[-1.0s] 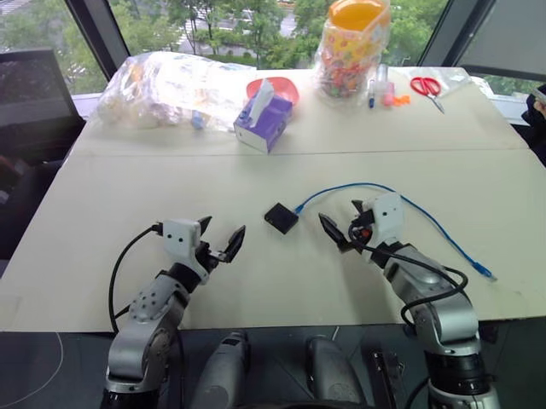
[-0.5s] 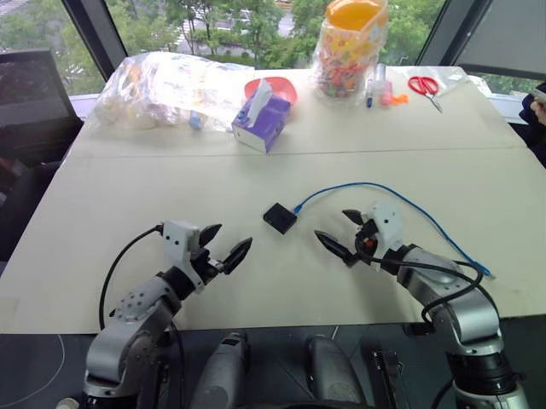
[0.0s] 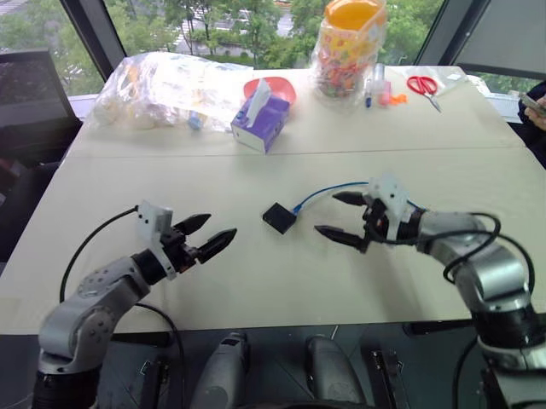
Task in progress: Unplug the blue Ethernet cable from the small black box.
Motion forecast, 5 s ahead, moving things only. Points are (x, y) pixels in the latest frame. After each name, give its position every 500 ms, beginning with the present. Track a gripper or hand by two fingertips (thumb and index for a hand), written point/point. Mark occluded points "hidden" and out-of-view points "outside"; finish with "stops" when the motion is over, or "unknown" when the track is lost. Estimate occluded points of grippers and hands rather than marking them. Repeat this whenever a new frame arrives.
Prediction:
small black box: (280, 218) (278, 218) (272, 217) (265, 200) (265, 154) (259, 171) (261, 164) (255, 169) (251, 173) (247, 177) (242, 176)
blue Ethernet cable: (404, 205) (403, 205) (396, 203) (388, 199) (387, 189) (380, 194) (380, 195) (377, 201) (375, 203) (372, 205) (368, 208)
left gripper: (212, 215)/(237, 228) (203, 208)/(228, 223) (197, 209)/(226, 224) (199, 195)/(229, 210) (228, 171)/(254, 186) (243, 169)/(267, 187) (244, 166)/(267, 186) (245, 164)/(266, 182) (247, 168)/(262, 184) (248, 173)/(259, 187) (244, 173)/(255, 187)
right gripper: (332, 196)/(314, 227) (302, 176)/(301, 210) (292, 193)/(297, 219) (285, 194)/(287, 200) (288, 148)/(289, 153) (286, 159)/(286, 167) (290, 156)/(290, 163) (284, 161)/(283, 174) (280, 159)/(277, 187) (276, 156)/(271, 199) (276, 168)/(271, 196)
human hand: (538, 101)/(526, 112) (531, 104)/(519, 113) (522, 100)/(511, 109) (514, 99)/(503, 108) (524, 103)/(513, 112) (522, 105)/(511, 113) (521, 105)/(510, 115) (520, 108)/(510, 119) (521, 112)/(512, 123) (522, 116)/(513, 127) (524, 116)/(515, 127)

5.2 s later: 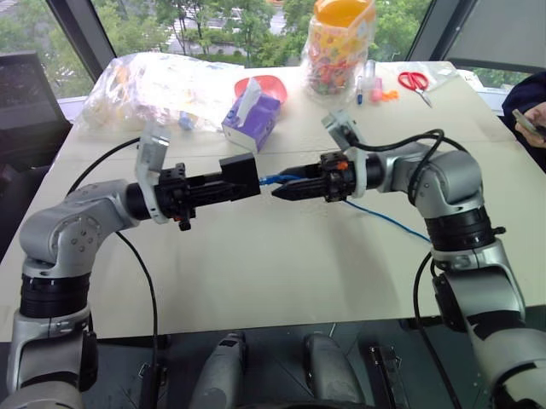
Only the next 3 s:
small black box: (241, 176) (243, 178) (243, 182) (241, 185) (236, 182) (237, 179) (255, 170)
blue Ethernet cable: (366, 210) (366, 210) (367, 211) (366, 212) (375, 209) (396, 201) (407, 197)
left gripper: (241, 173)/(253, 187) (243, 175)/(255, 190) (243, 179)/(255, 193) (241, 182)/(253, 196) (236, 180)/(247, 193) (238, 177)/(247, 188) (256, 169)/(264, 178)
right gripper: (276, 174)/(271, 193) (270, 177)/(265, 196) (266, 182)/(261, 197) (265, 186)/(261, 194) (277, 182)/(274, 190) (308, 170)/(306, 175) (329, 159)/(326, 162)

